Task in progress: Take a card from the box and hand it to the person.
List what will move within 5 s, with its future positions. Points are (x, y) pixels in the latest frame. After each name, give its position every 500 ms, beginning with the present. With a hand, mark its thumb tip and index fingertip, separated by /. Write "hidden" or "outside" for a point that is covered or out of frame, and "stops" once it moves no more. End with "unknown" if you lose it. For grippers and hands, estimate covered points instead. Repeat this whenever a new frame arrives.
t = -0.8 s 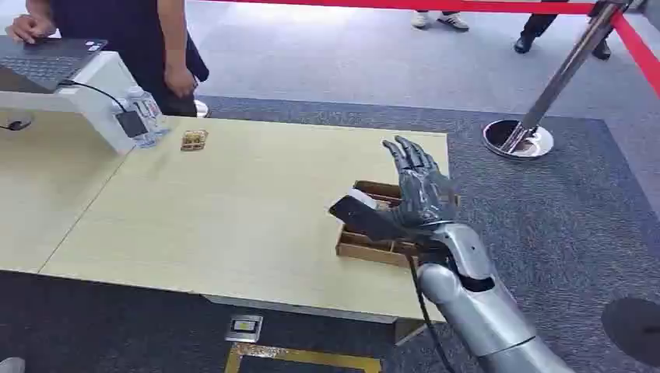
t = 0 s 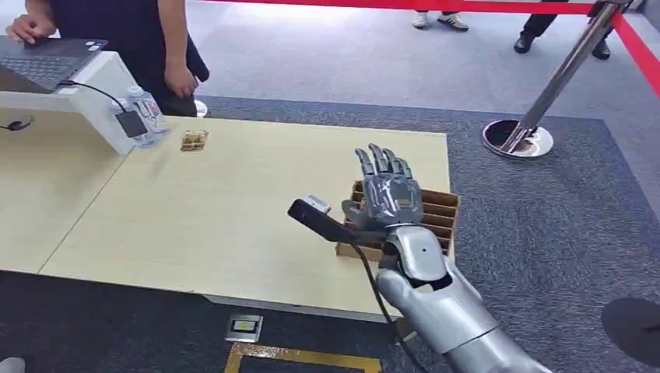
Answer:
robot hand: (345, 205)/(358, 150) (350, 204)/(354, 177) (357, 206)/(358, 186) (364, 207)/(370, 186) (367, 208)/(375, 187) (370, 211)/(375, 190) (373, 213)/(377, 194) stops

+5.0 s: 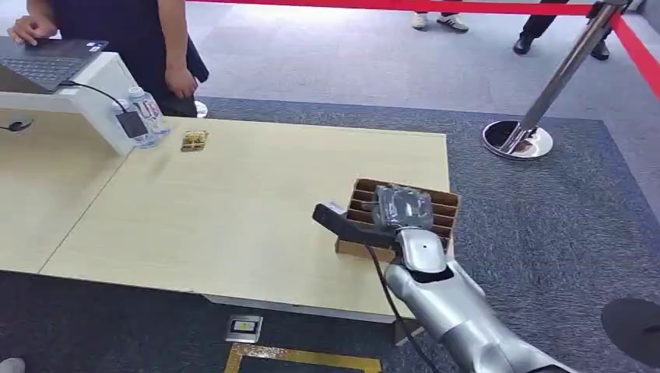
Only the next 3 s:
small beige card: (379, 206) (379, 197) (371, 167) (359, 125) (348, 101) (337, 104) (327, 108)
robot hand: (376, 212)/(378, 197) (377, 203)/(377, 187) (374, 175)/(372, 160) (368, 135)/(365, 120) (361, 110)/(358, 92) (351, 111)/(351, 80) (340, 111)/(344, 68)
human hand on the right: (196, 86)/(188, 98) (196, 86)/(188, 98) (198, 88)/(196, 99) (203, 90)/(209, 100) (225, 93)/(233, 102) (273, 96)/(273, 105) (321, 99)/(313, 108)

